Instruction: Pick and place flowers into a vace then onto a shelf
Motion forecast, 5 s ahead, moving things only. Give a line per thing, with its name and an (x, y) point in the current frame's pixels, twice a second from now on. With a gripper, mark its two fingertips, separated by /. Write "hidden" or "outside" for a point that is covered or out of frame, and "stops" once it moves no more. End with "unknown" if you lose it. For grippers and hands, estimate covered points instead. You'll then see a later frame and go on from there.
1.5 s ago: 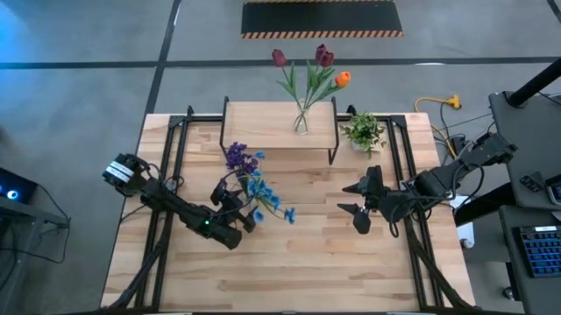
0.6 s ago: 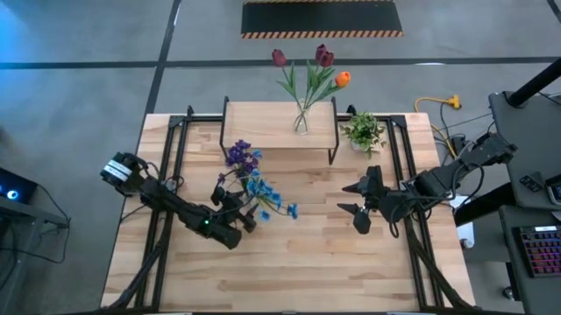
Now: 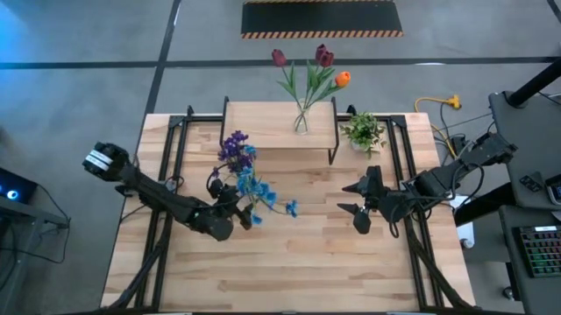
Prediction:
glass vase with blue and purple flowers: (250, 177) (247, 165) (244, 153) (242, 137) (246, 118) (256, 104) (262, 97) (260, 96) stops
robot's left gripper: (247, 185)/(258, 197) (245, 168)/(256, 181) (246, 155)/(259, 167) (246, 136)/(259, 147) (242, 123)/(255, 132) (248, 111)/(261, 121) (250, 107)/(263, 116) (249, 109)/(263, 119) (250, 111)/(263, 120) stops

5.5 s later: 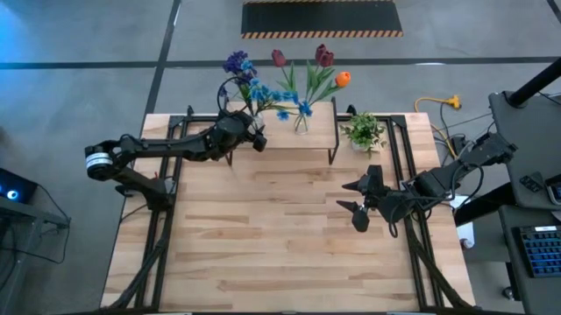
robot's left gripper: (249, 115)/(263, 124) (249, 115)/(263, 125) (250, 117)/(263, 127) (248, 116)/(264, 129) (244, 117)/(260, 130) (243, 120)/(259, 135) (234, 144)/(243, 160) (225, 150)/(223, 176) (219, 153)/(217, 179) (216, 163)/(212, 187) (214, 164)/(209, 188)
robot's right gripper: (337, 201)/(342, 188) (337, 201)/(342, 188) (337, 201)/(342, 188) (337, 201)/(342, 188) (337, 201)/(342, 188) (337, 201)/(342, 188) (339, 203)/(343, 190) (356, 193)/(357, 177) (367, 200)/(362, 183) (371, 185)/(368, 170) (367, 189)/(363, 174)

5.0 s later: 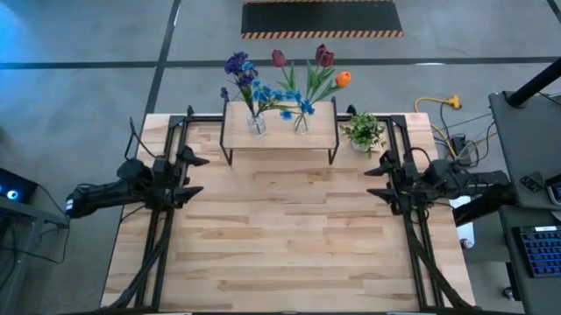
robot's left gripper: (214, 164)/(209, 188) (218, 168)/(213, 191) (224, 176)/(220, 196) (223, 178)/(218, 200) (226, 188)/(220, 210) (227, 190)/(222, 211) stops
robot's right gripper: (367, 189)/(363, 174) (361, 191)/(358, 177) (355, 182)/(356, 170) stops

